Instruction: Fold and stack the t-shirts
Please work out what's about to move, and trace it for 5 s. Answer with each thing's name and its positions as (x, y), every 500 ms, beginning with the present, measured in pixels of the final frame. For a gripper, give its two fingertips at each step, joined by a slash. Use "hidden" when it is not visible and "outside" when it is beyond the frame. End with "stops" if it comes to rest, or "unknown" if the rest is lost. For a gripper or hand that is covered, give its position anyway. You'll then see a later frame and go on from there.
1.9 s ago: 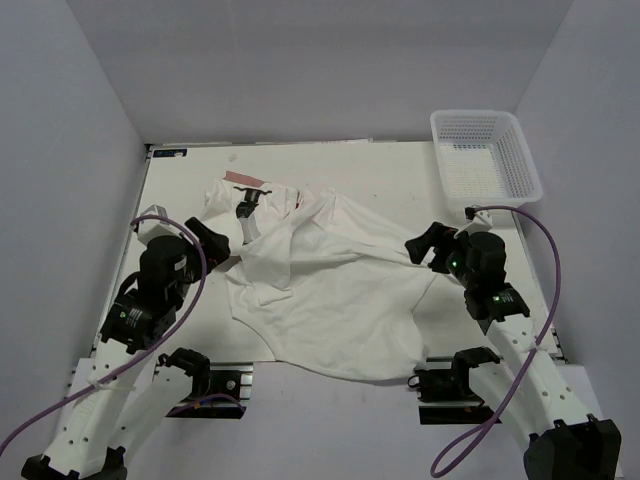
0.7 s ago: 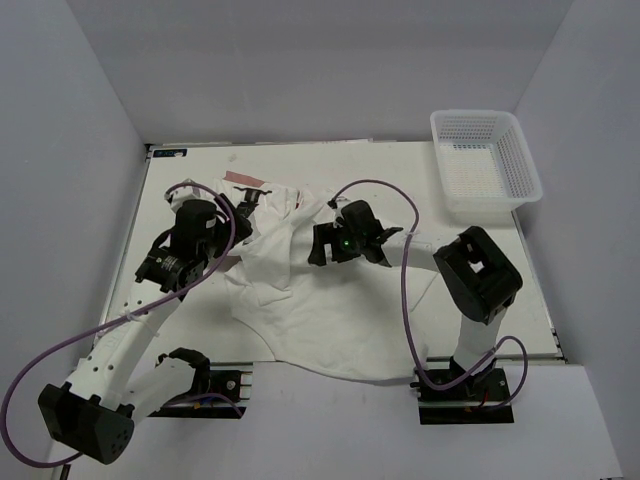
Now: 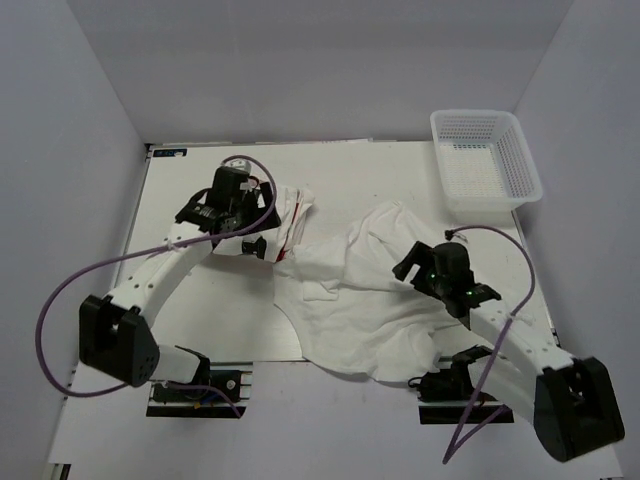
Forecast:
white SpongeBob t-shirt: (372, 297) (372, 297) (372, 297) (372, 297) (372, 297) (371, 294) (370, 293) (370, 293) (365, 284) (327, 248) (314, 239)
stack of folded t-shirts: (256, 217) (256, 217) (244, 204) (219, 184) (190, 164) (182, 158) stops
robot's left gripper: (248, 228)/(279, 221) (259, 227)/(289, 232) (254, 215)/(283, 222) (227, 191)/(255, 197) (197, 167)/(224, 173) (189, 161)/(216, 166) (233, 165)/(261, 163) (290, 287)/(315, 285) (275, 258)/(304, 252) (247, 191)/(272, 183) (249, 229)/(277, 220)
robot's right gripper: (395, 269)/(420, 281) (405, 268)/(432, 279) (398, 266)/(424, 276) (396, 268)/(422, 278) (398, 263)/(425, 273) (395, 256)/(422, 265) (394, 242)/(421, 250) (398, 255)/(424, 264) (397, 261)/(424, 269) (396, 266)/(424, 274) (381, 278)/(410, 276)

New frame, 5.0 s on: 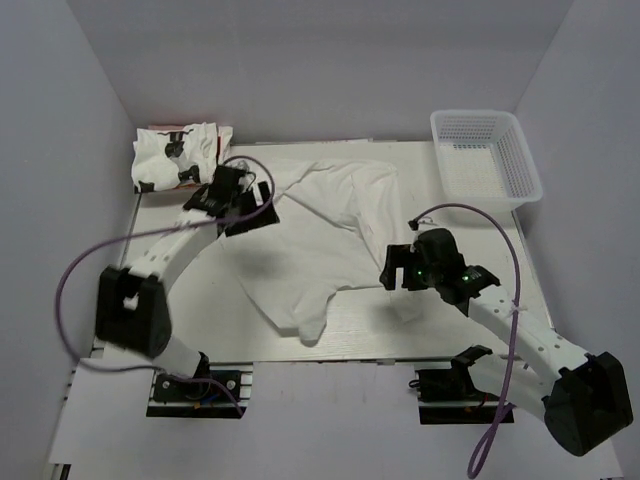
white SpongeBob t-shirt: (314, 239) (313, 237) (312, 236) (316, 227) (350, 225) (320, 256) (326, 285) (335, 285) stops
robot's left gripper: (249, 229)/(277, 220) (260, 320)/(285, 309) (283, 325)/(297, 322) (294, 273)/(294, 273) (248, 165)/(248, 165) (87, 157)/(87, 157) (253, 106)/(253, 106) (238, 196)/(265, 189) (245, 216)/(274, 209) (253, 215)/(281, 209) (271, 193)/(271, 193)
robot's right gripper: (381, 278)/(410, 276) (382, 306)/(409, 303) (397, 306)/(397, 306) (393, 264)/(393, 264) (495, 183)/(495, 183) (617, 163)/(617, 163) (442, 144)/(442, 144) (388, 193)/(417, 200) (380, 223)/(409, 228) (374, 232)/(402, 235) (372, 235)/(399, 240)

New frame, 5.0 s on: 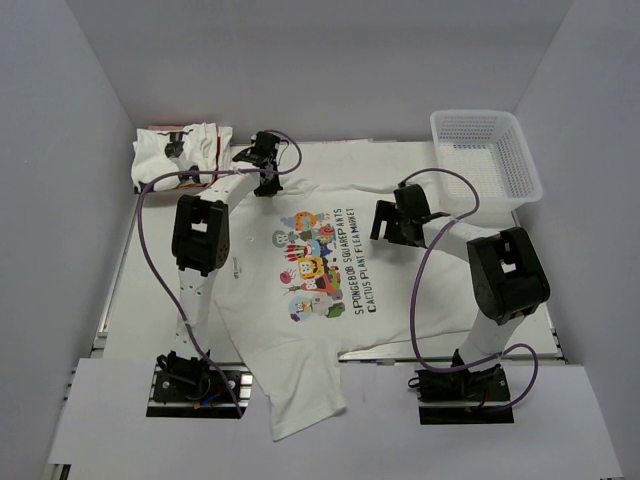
white SpongeBob t-shirt: (335, 282) (335, 280) (335, 280) (335, 280) (325, 251) (321, 234) (321, 231) stops
robot's left gripper: (271, 195)/(271, 195) (255, 148)/(281, 143) (249, 151)/(278, 145) (236, 246)/(265, 238) (235, 205)/(261, 196) (231, 189)/(257, 182) (233, 245)/(259, 229) (237, 341)/(265, 325) (245, 356)/(266, 346) (258, 350)/(258, 350) (270, 317)/(270, 317)
robot's right gripper: (372, 235)/(399, 240) (371, 235)/(398, 240) (374, 244)/(401, 248) (387, 262)/(416, 267) (378, 248)/(406, 253) (368, 220)/(395, 223) (386, 234)/(415, 241) (391, 236)/(419, 245) (403, 247)/(431, 259) (427, 259)/(455, 274) (435, 285)/(463, 303)

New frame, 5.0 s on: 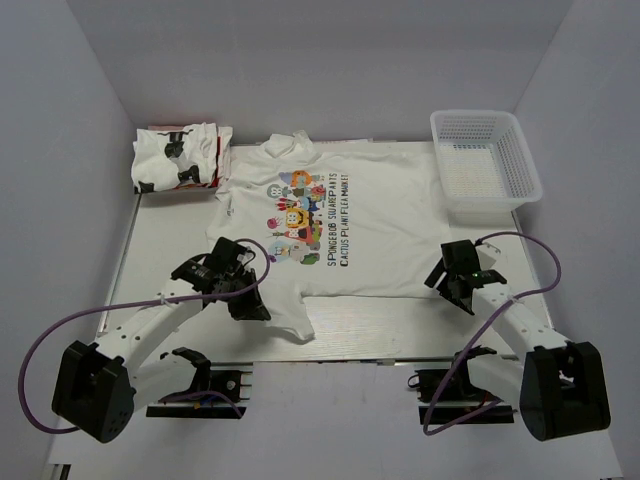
white SpongeBob t-shirt: (323, 229) (327, 222) (330, 215) (332, 203) (332, 199) (332, 198) (332, 199) (326, 255) (325, 262) stops
robot's left gripper: (270, 318)/(270, 318) (282, 290)/(282, 290) (276, 241)/(276, 241) (254, 192)/(254, 192) (232, 178)/(259, 171) (234, 194)/(261, 186) (247, 232)/(271, 222) (238, 304)/(262, 288) (233, 253)/(258, 238) (233, 258)/(252, 249) (246, 248)/(246, 248)
robot's right gripper: (436, 284)/(464, 302) (443, 290)/(449, 294) (441, 274)/(441, 274) (439, 235)/(439, 235) (428, 214)/(444, 222) (401, 224)/(429, 234) (385, 230)/(412, 238) (382, 290)/(411, 296) (384, 265)/(414, 269) (390, 267)/(421, 271) (391, 267)/(422, 271)

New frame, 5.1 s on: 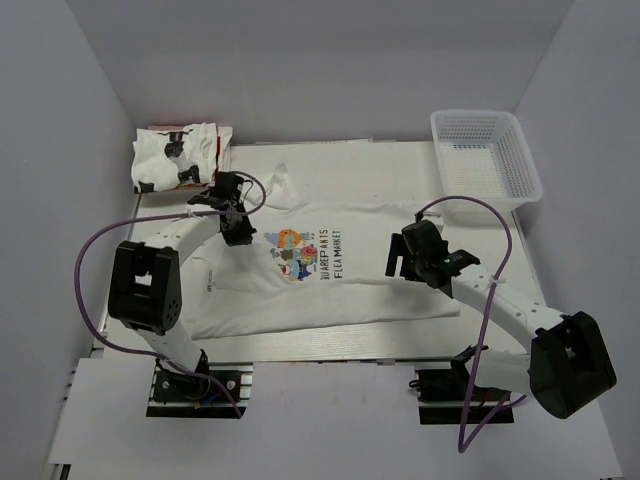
robot's left gripper: (251, 242)/(251, 242) (255, 217)/(275, 213) (267, 159)/(290, 160) (275, 169)/(276, 169) (274, 172)/(274, 172) (254, 177)/(269, 180) (255, 183)/(255, 183) (254, 184)/(254, 184) (254, 171)/(254, 171) (255, 179)/(255, 179) (253, 185)/(253, 185)
robot's right gripper: (391, 267)/(422, 272) (393, 265)/(424, 270) (386, 229)/(417, 235) (391, 203)/(420, 210) (385, 184)/(412, 191) (387, 194)/(413, 200) (398, 200)/(409, 203) (408, 195)/(408, 195) (410, 188)/(410, 188) (394, 202)/(413, 206) (405, 205)/(405, 205)

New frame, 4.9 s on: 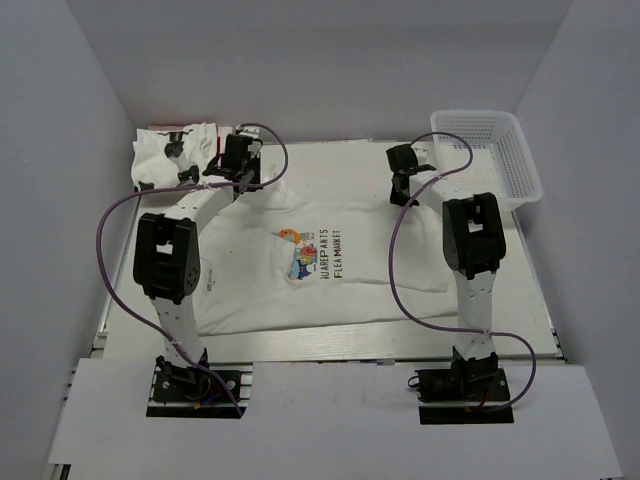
white SpongeBob t-shirt: (325, 261) (325, 262) (325, 271) (325, 280) (325, 284) stops
robot's left gripper: (254, 182)/(254, 182) (246, 197)/(246, 197) (223, 251)/(223, 251) (212, 250)/(212, 250) (223, 300)/(232, 292) (218, 270)/(243, 248) (226, 245)/(250, 228) stops
robot's right gripper: (405, 205)/(405, 205) (409, 205)/(409, 205) (420, 236)/(420, 236) (425, 232)/(425, 232) (421, 263)/(446, 273) (355, 247)/(383, 239) (275, 286)/(291, 259) (229, 282)/(245, 256) (265, 268)/(265, 268) (292, 310)/(316, 291) (257, 264)/(287, 251)

